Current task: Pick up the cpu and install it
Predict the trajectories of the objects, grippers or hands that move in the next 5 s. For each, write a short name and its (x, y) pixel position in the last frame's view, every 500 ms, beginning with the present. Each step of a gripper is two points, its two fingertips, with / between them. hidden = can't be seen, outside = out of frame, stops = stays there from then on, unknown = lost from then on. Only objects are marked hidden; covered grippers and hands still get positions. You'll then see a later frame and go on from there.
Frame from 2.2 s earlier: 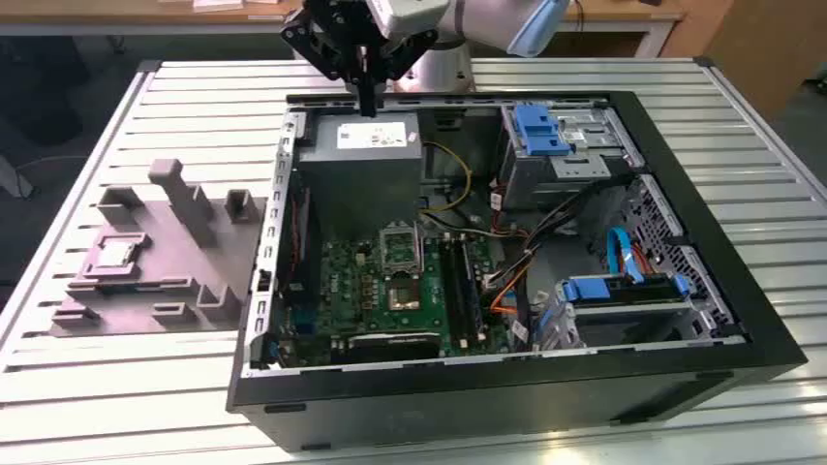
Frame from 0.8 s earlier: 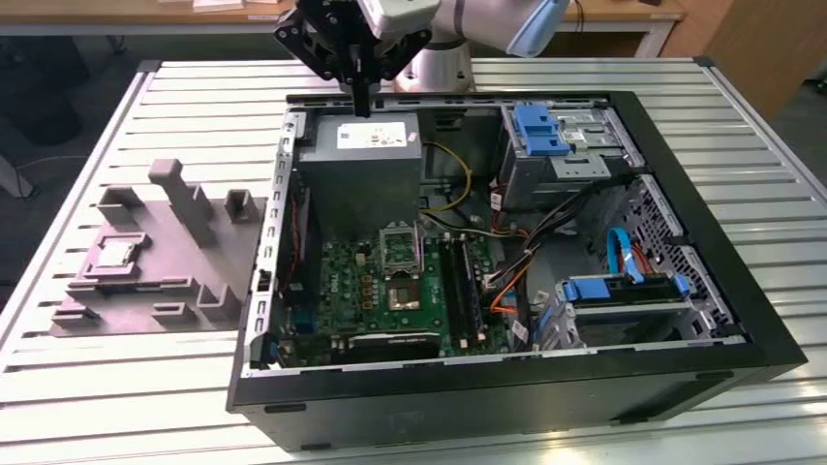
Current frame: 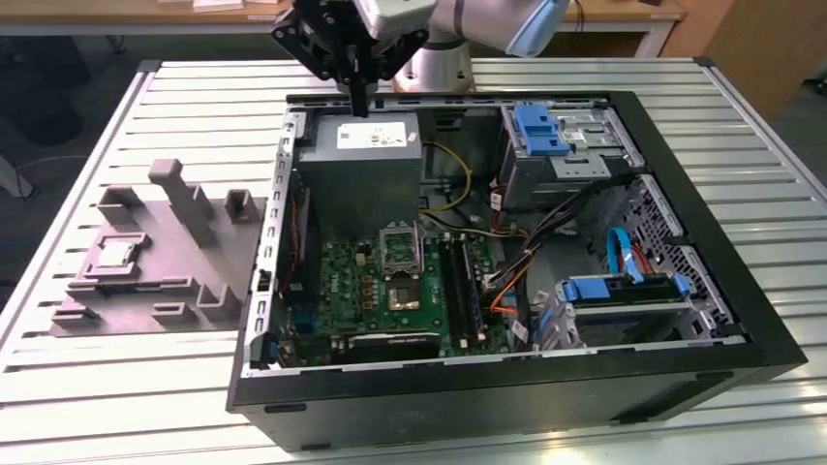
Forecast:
gripper: (364, 117)/(363, 117) (363, 117)/(363, 117) (362, 117)/(362, 117) (357, 118)/(357, 118) (352, 118)/(352, 118) (351, 119)/(350, 119) (349, 119)/(349, 119) (348, 119)/(347, 119) (343, 119)/(342, 119) (342, 119)/(341, 119) (333, 120)/(333, 120)

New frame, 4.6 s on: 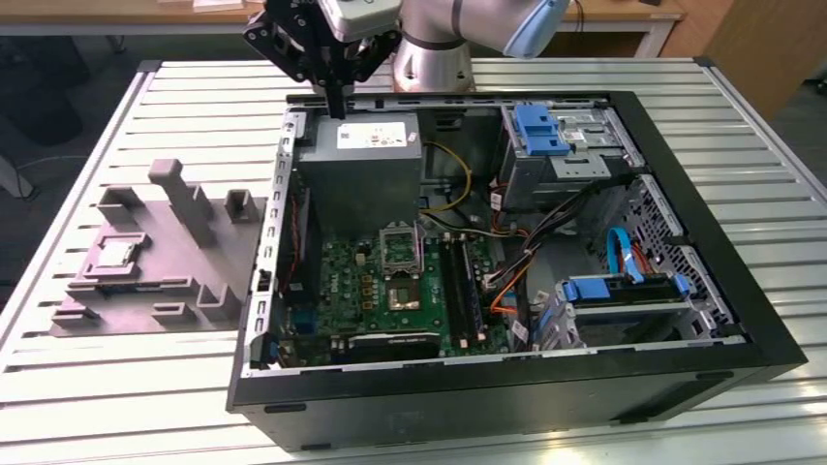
gripper: (342, 119)/(341, 119) (333, 120)/(332, 120) (332, 120)/(331, 120) (325, 120)/(325, 120) (323, 120)/(322, 120) (321, 121)/(321, 121) stops

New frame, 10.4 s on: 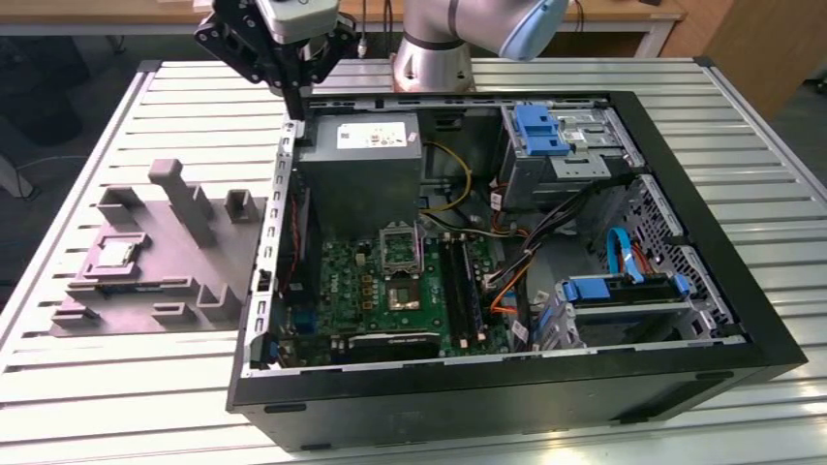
gripper: (302, 122)/(302, 122) (301, 122)/(300, 122) (298, 122)/(297, 122) (296, 122)/(295, 122) (294, 122)/(293, 122) (292, 122)/(291, 122) (290, 123)/(290, 123) stops

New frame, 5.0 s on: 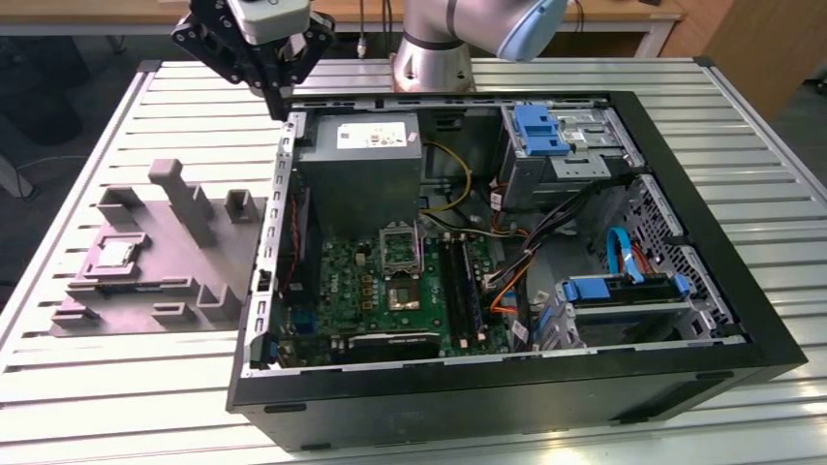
gripper: (284, 123)/(284, 123) (281, 123)/(281, 123) (279, 123)/(278, 123) (276, 123)/(276, 123) (274, 123)/(273, 123) (272, 124)/(271, 124) (269, 124)/(269, 124) (268, 124)/(267, 124) stops

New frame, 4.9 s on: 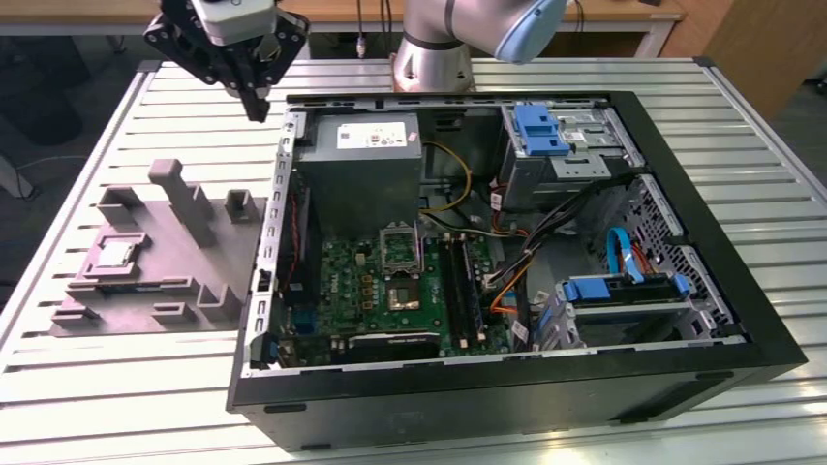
gripper: (262, 124)/(261, 124) (260, 124)/(260, 124) (258, 125)/(258, 125) (256, 125)/(256, 125) (255, 125)/(254, 125) (253, 125)/(252, 125) (251, 125)/(251, 125) stops

